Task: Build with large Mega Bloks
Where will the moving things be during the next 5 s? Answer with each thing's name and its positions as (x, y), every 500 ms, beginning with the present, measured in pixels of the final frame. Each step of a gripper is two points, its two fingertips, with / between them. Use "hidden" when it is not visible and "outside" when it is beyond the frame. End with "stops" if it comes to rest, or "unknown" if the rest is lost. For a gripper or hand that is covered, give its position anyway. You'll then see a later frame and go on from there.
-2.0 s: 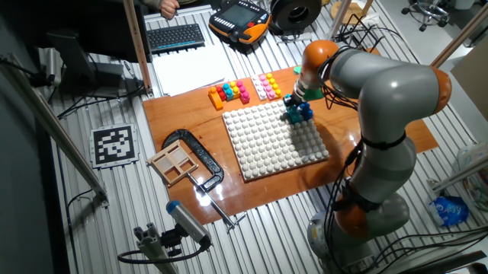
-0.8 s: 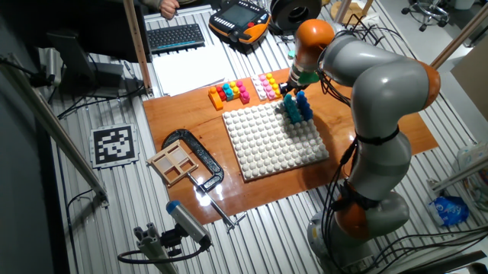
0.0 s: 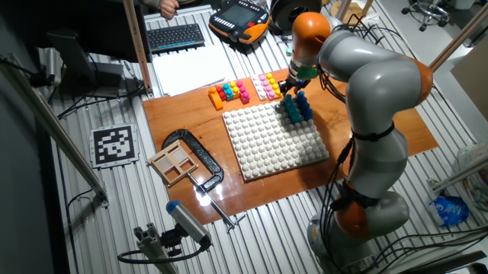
gripper: (284, 95)/(294, 93) (281, 92)/(291, 90) (278, 85)/(288, 83) (278, 85)/(287, 83) (276, 84)/(286, 83) (271, 81)/(281, 80) (270, 82)/(280, 81) (270, 84)/(279, 82) (271, 84)/(276, 83) (271, 84)/(276, 83) (272, 79)/(277, 78)

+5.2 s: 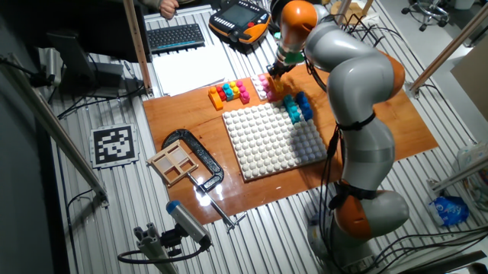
long yellow block: (277, 82) (280, 84) (280, 86) (279, 87) (279, 95) (278, 105) (279, 107) (279, 107) (279, 112) stops
gripper: (274, 78)/(279, 77) (277, 82)/(282, 81) (277, 83)/(282, 82) (277, 83)/(282, 82) (276, 89)/(281, 88) (277, 99)/(282, 98) (277, 101)/(282, 100) (277, 103)/(282, 102) (277, 109)/(282, 108) stops

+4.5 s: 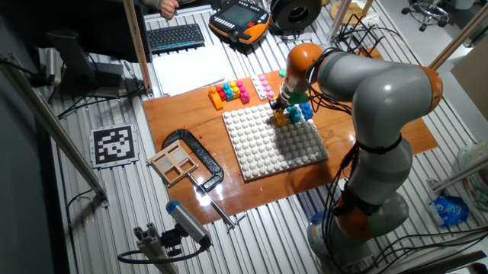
gripper: (276, 111)/(281, 110) (276, 112)/(281, 111) (276, 113)/(280, 112) (275, 113)/(280, 112) (275, 113)/(280, 113) (275, 112)/(280, 111) (275, 107)/(281, 106) (277, 99)/(283, 98) (278, 98)/(282, 97) (277, 98)/(283, 97) (275, 91)/(281, 91)

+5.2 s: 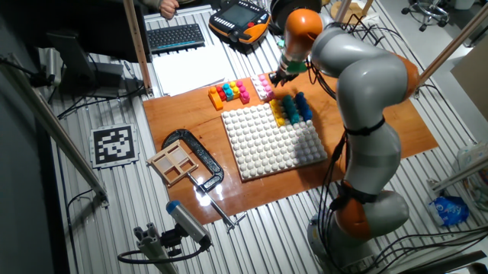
gripper: (275, 87)/(281, 86) (275, 78)/(280, 77) (275, 77)/(280, 77) (275, 78)/(280, 76) (271, 78)/(277, 77) (266, 82)/(272, 81) (264, 85)/(270, 84) stops

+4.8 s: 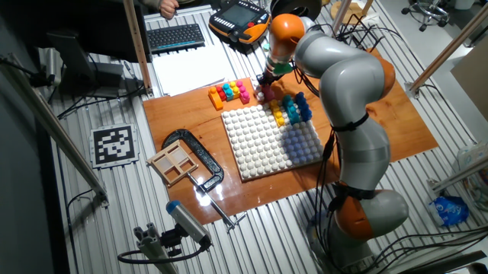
long pink block: (267, 88) (266, 85) (266, 83) (267, 87) (266, 88) (264, 97) (262, 105) (260, 111) (260, 112) (261, 113) (263, 116)
gripper: (263, 86)/(268, 85) (262, 81)/(267, 80) (264, 80)/(269, 79) (265, 83)/(270, 82) (265, 83)/(270, 82) (261, 90)/(267, 90) (259, 102)/(265, 101) (259, 107)/(264, 106) (259, 109)/(264, 108) (259, 110)/(264, 109) (262, 113)/(267, 111)

